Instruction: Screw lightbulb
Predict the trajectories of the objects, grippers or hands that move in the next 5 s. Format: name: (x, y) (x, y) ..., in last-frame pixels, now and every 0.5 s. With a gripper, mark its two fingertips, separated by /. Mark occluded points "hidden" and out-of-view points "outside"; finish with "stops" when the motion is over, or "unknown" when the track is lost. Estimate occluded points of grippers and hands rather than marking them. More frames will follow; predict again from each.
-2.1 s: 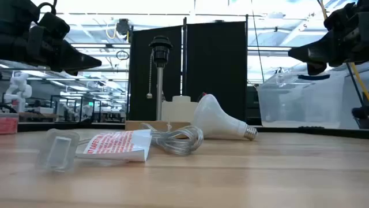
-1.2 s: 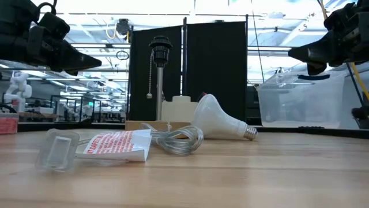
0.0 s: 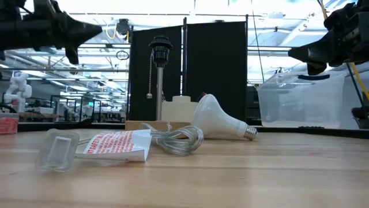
robot's left gripper: (103, 31)/(103, 31) outside outside outside (225, 16)/(224, 10) (230, 59)/(228, 59) (201, 5)/(202, 5) (153, 34)/(153, 34) (129, 84)/(129, 84) (133, 102)/(133, 101) (134, 104)/(135, 104)
robot's right gripper: (288, 55)/(288, 55) (288, 54)/(288, 54) (288, 54)/(288, 54) (288, 54)/(288, 54) (288, 54)/(288, 54) (287, 36)/(287, 36) (283, 18)/(283, 18) (260, 26)/(260, 26) (238, 56)/(237, 58) (228, 95)/(228, 100) (223, 135)/(225, 130)

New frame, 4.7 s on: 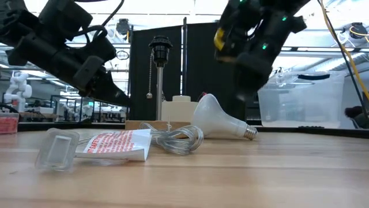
white light bulb: (221, 120) (220, 119) (215, 97) (208, 61) (201, 25) (195, 12) (184, 5) (171, 9) (164, 9) (160, 10) (156, 11)
robot's left gripper: (134, 105)/(135, 104) (135, 104)/(136, 104) (135, 104)/(136, 104) (135, 103)/(137, 103) (141, 92)/(142, 90) (133, 41)/(133, 35) outside outside outside outside outside
robot's right gripper: (227, 114)/(229, 113) (219, 139)/(221, 134) (219, 137)/(220, 134) (211, 99)/(213, 100) (198, 39)/(199, 44) outside/(184, 6) outside (156, 0)/(159, 8) outside/(154, 7) (147, 7)/(150, 14) (145, 13)/(149, 20)

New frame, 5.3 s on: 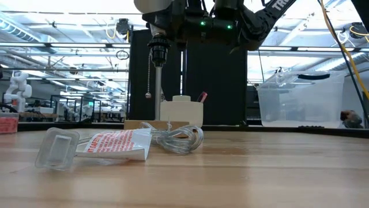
white light bulb: (154, 12) (153, 12) (154, 12) (153, 12) (153, 12) (154, 12) (155, 12) (157, 12) (159, 12) (161, 13) (162, 13)
robot's left gripper: outside outside (169, 1)/outside outside outside outside outside outside outside (164, 0)/(164, 0) (166, 1)/(166, 1)
robot's right gripper: (143, 18)/(146, 25) (142, 21)/(146, 27) (142, 20)/(145, 27) (142, 20)/(145, 27) (142, 20)/(146, 26) (142, 20)/(146, 26) (142, 19)/(146, 26) (140, 20)/(147, 30) (148, 23)/(157, 32) (159, 34)/(167, 40) (185, 35)/(191, 41)

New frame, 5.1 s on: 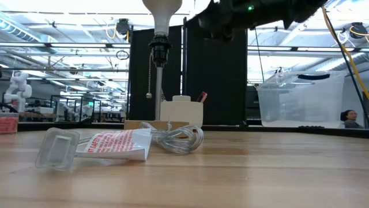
robot's left gripper: (166, 1)/(166, 1) (166, 0)/(166, 0) (166, 1)/(166, 1) (166, 2)/(166, 2) (166, 2)/(166, 2) (165, 1)/(165, 1) outside outside outside outside (133, 15)/(133, 15)
robot's right gripper: (184, 26)/(189, 34) (178, 10)/(183, 21) outside/(179, 9) outside outside outside/(180, 0) outside outside/(179, 1) (173, 2)/(182, 10) (175, 12)/(184, 18) (186, 33)/(190, 33)

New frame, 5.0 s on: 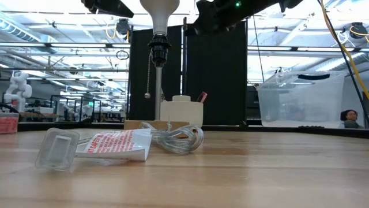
robot's left gripper: (133, 15)/(133, 15) outside (140, 0)/(140, 0) (140, 3)/(140, 3) (138, 12)/(138, 12) outside outside (141, 2)/(141, 2) (143, 10)/(143, 10) outside outside
robot's right gripper: (186, 33)/(190, 33) (183, 10)/(183, 10) (181, 7)/(181, 7) (181, 4)/(181, 4) (184, 7)/(184, 7) (184, 8)/(184, 8) (182, 7)/(182, 7) (182, 2)/(182, 2) outside (186, 10)/(186, 10) (185, 11)/(185, 11)

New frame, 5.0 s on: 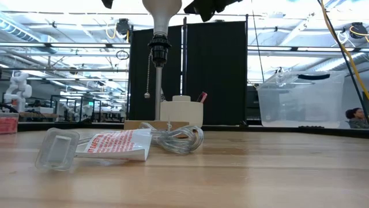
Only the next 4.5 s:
robot's left gripper: outside (142, 0)/(142, 0) (142, 7)/(142, 7) outside outside (143, 3)/(143, 3) (144, 10)/(144, 10) outside outside outside
robot's right gripper: (185, 11)/(185, 11) (182, 5)/(182, 5) outside (184, 3)/(184, 3) (183, 10)/(183, 10) (182, 7)/(182, 7) outside (184, 8)/(184, 8) (181, 8)/(181, 8) (180, 1)/(180, 1)

